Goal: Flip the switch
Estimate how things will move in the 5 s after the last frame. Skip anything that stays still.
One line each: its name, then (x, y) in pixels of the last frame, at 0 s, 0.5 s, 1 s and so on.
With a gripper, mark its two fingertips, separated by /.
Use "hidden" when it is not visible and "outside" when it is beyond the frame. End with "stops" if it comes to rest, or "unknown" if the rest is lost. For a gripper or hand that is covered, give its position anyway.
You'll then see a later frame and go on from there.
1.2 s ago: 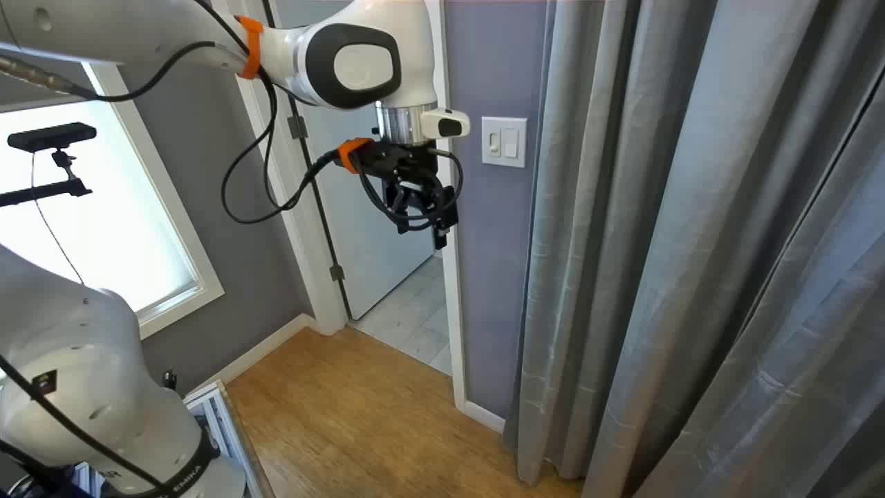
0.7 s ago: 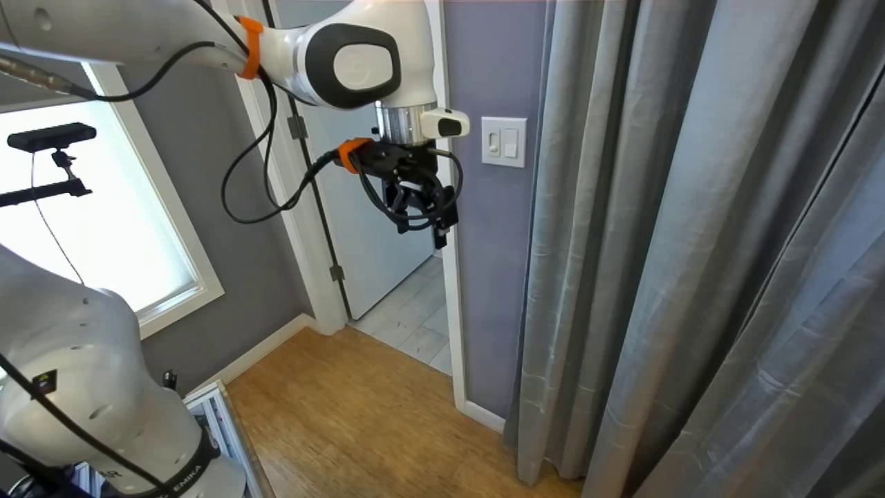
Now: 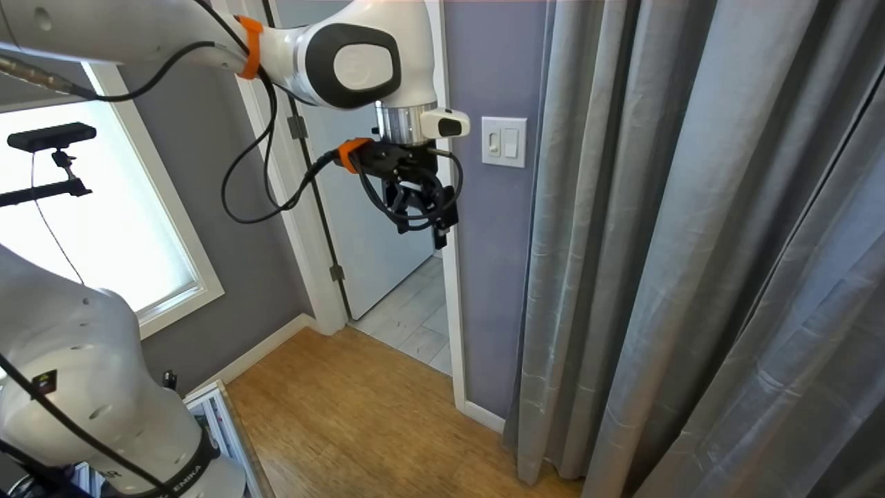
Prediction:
gripper: (442, 247)/(408, 233) (442, 244)/(408, 230) (450, 215)/(423, 196) (473, 194)/(464, 183) (481, 163)/(481, 163) (483, 162)/(482, 161) (481, 160)/(481, 159) (489, 162)/(489, 162) stops

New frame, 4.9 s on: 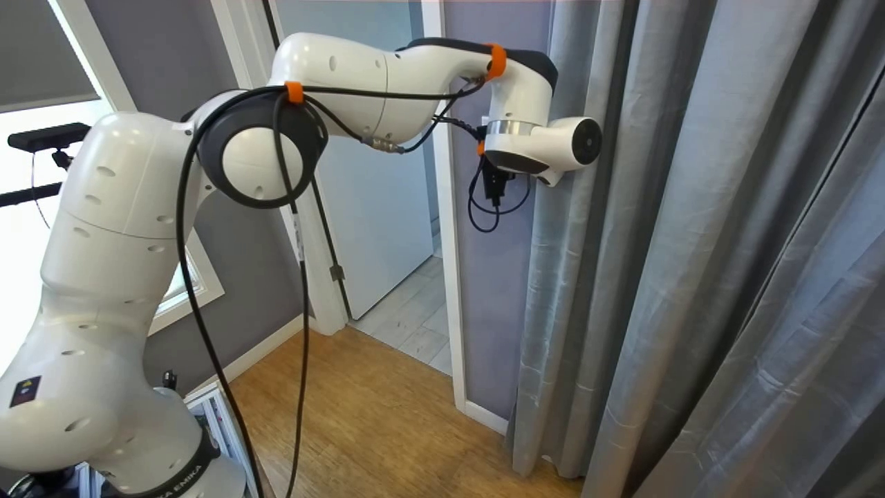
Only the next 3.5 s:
gripper: (488, 158)/(488, 157) (489, 157)/(489, 157) (491, 148)/(491, 148) (492, 150)/(492, 150) (489, 159)/(488, 158) (474, 160)/(473, 160) (461, 150)/(445, 140) (429, 156)/(397, 144)

